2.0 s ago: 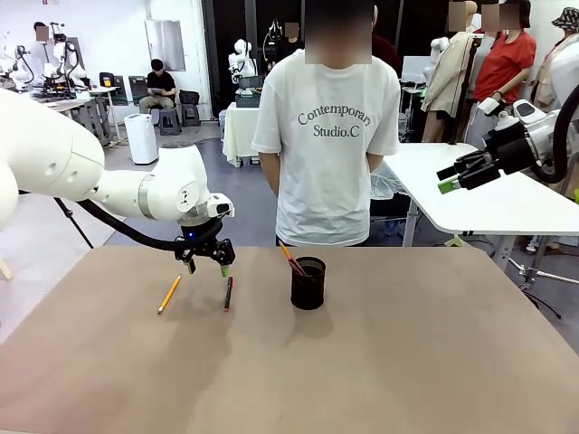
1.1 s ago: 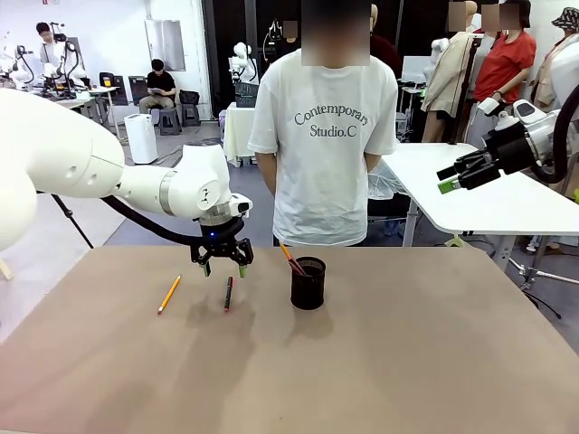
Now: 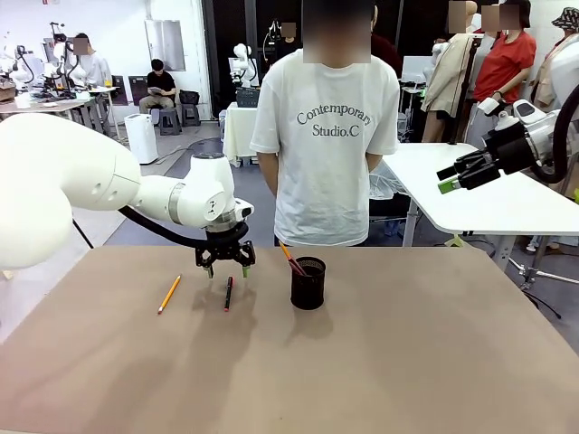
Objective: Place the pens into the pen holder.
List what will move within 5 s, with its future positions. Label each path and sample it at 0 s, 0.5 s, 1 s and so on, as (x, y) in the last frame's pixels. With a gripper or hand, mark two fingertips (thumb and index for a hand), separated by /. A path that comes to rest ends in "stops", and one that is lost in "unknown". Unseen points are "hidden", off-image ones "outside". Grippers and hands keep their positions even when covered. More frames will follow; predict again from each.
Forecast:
black marker with red ends: (228, 294) (228, 294) (228, 294) (224, 294) (220, 293) (218, 279) (223, 257) (234, 238) (241, 231) (268, 210) (306, 200)
robot's left gripper: (245, 275)/(214, 275) (244, 279)/(213, 279) (240, 281)/(215, 281) (230, 283)/(220, 283) (227, 284)/(222, 284) (223, 267)/(219, 267) (242, 239)/(238, 240) (252, 214)/(251, 214) (254, 212)/(253, 212) (275, 192)/(275, 192) (311, 180)/(311, 180)

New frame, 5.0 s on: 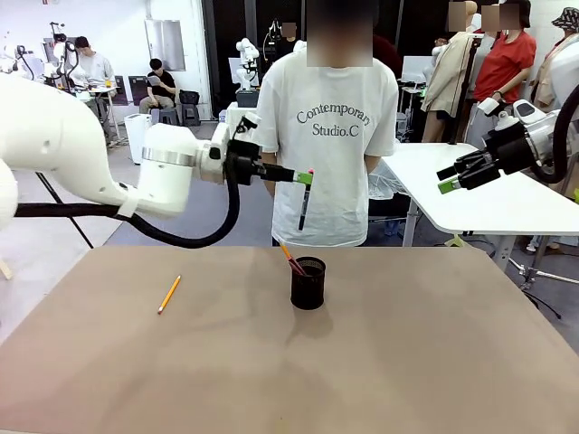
black marker with red ends: (306, 200) (312, 213) (318, 223) (319, 236) (318, 250) (315, 262) (311, 275) stops
robot's left gripper: (311, 180)/(311, 180) (317, 199)/(317, 198) (321, 205)/(322, 203) (325, 220)/(326, 219) (324, 229)/(325, 227) (315, 223)/(317, 217) (312, 224)/(315, 216) (312, 224)/(315, 216) (307, 225)/(310, 218) (267, 212)/(263, 204) (223, 226)/(203, 215)

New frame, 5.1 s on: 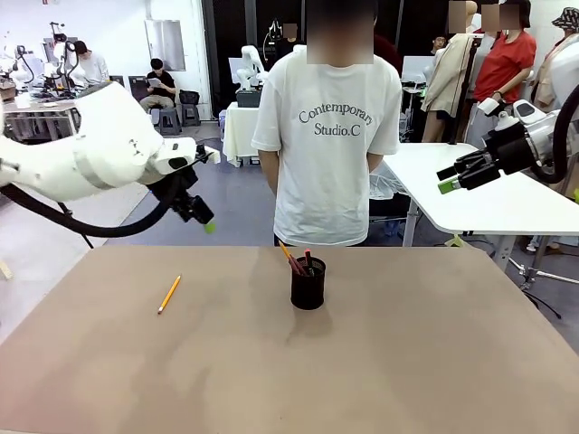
yellow pencil: (169, 295) (169, 295) (169, 295) (169, 295) (169, 295) (169, 295) (169, 295) (169, 295) (169, 295) (171, 295) (179, 276)
robot's left gripper: (211, 229)/(189, 219) (201, 244)/(173, 240) (200, 239)/(171, 235) (197, 258)/(168, 256) (179, 273)/(147, 271) (185, 283)/(152, 282) (188, 286)/(155, 286) (191, 284)/(159, 284) (189, 285)/(166, 284) (180, 286)/(174, 286) (179, 285)/(176, 285)

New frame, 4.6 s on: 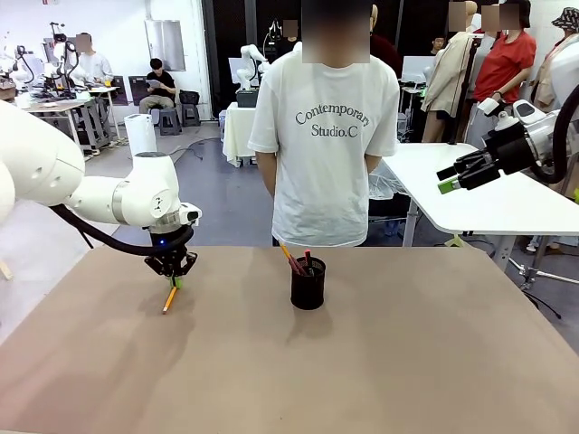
yellow pencil: (172, 295) (180, 271) (189, 247) (201, 214) (219, 181) (232, 179) (276, 179) (310, 187) (314, 194) (314, 206) (319, 224)
robot's left gripper: (178, 286)/(175, 286) (181, 282)/(179, 282) (192, 248)/(190, 248) (207, 205)/(207, 206) (226, 163)/(226, 163) (224, 163)/(224, 163) (286, 171)/(286, 170) (312, 172)/(311, 171) (315, 182)/(314, 181) (313, 197)/(312, 196) (322, 218)/(322, 217)

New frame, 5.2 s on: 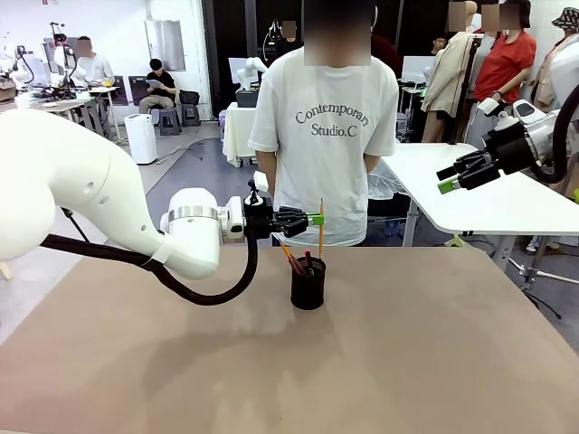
yellow pencil: (321, 231) (316, 232) (310, 234) (316, 243) (315, 268) stops
robot's left gripper: (322, 219)/(321, 217) (319, 219)/(319, 217) (312, 222)/(311, 221) (316, 231)/(316, 230) (318, 236)/(316, 232) (314, 233)/(308, 222) (294, 235)/(287, 216) (286, 237)/(280, 217) (286, 238)/(280, 218) (239, 241)/(239, 218) (187, 217)/(189, 202)

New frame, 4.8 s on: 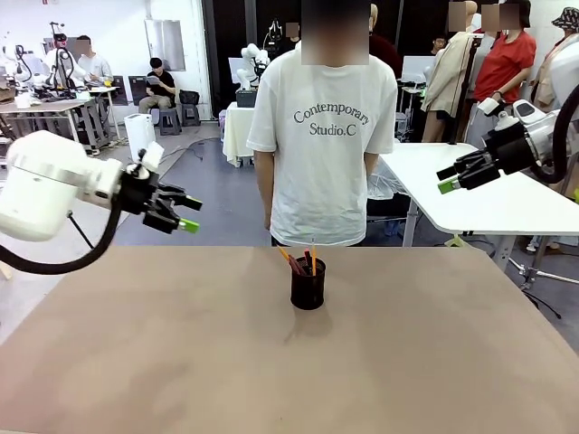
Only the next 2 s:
hand on the left: (270, 226)/(268, 230) (269, 227)/(266, 230) (269, 229)/(266, 233) (269, 235)/(266, 239) (269, 240)/(266, 244)
robot's left gripper: (199, 229)/(203, 206) (180, 206)/(180, 195) (170, 200)/(170, 186) stops

